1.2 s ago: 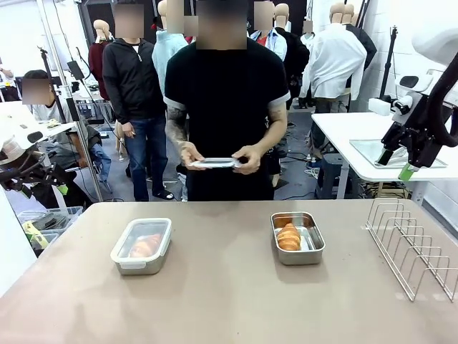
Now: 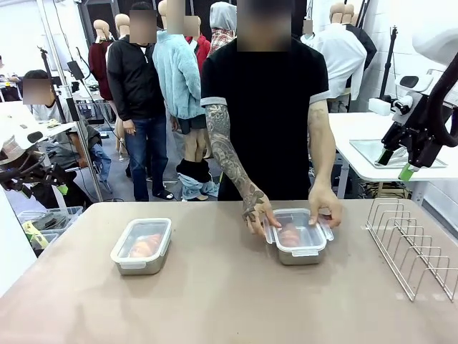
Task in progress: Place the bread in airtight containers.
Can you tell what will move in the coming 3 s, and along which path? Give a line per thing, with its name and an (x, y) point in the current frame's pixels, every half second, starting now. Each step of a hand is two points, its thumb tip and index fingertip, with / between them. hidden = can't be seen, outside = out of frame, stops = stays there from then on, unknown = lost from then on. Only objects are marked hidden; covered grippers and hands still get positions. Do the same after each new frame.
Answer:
hand on the left: (280, 226)/(265, 236) (279, 227)/(270, 239) (281, 229)/(272, 244) (313, 236)/(306, 259) (300, 220)/(289, 231) (181, 199)/(177, 203) (171, 200)/(167, 205)
hand on the right: (312, 223)/(329, 226) (313, 224)/(323, 234) (300, 213)/(324, 231) (294, 210)/(301, 220) (290, 206)/(296, 217) (276, 200)/(285, 206) (256, 201)/(262, 206)

